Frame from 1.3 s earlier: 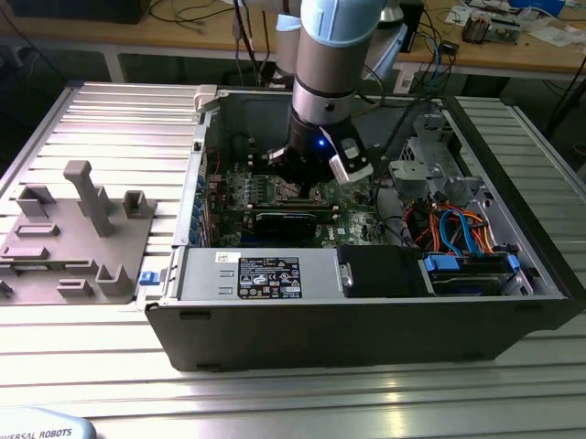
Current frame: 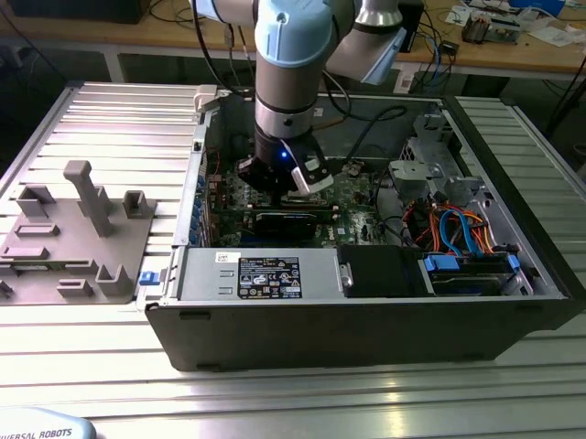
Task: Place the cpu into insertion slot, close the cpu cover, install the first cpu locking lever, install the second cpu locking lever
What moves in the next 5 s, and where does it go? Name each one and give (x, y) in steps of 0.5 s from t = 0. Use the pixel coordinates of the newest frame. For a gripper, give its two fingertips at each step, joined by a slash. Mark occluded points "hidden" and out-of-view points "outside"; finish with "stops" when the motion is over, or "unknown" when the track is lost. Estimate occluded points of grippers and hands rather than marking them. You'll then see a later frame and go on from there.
metal cpu locking lever: (285, 201) (285, 201) (285, 201) (286, 201) (288, 200) (291, 200) (293, 199) (295, 201) stops
gripper: (277, 200)/(277, 201) (276, 200)/(276, 200) (275, 200)/(275, 200) (274, 199)/(274, 199) (277, 199)/(277, 199) (284, 199)/(283, 199) (289, 196)/(289, 196) (295, 192)/(294, 192) (297, 189)/(297, 189) (299, 187)/(299, 187) (301, 185)/(301, 185)

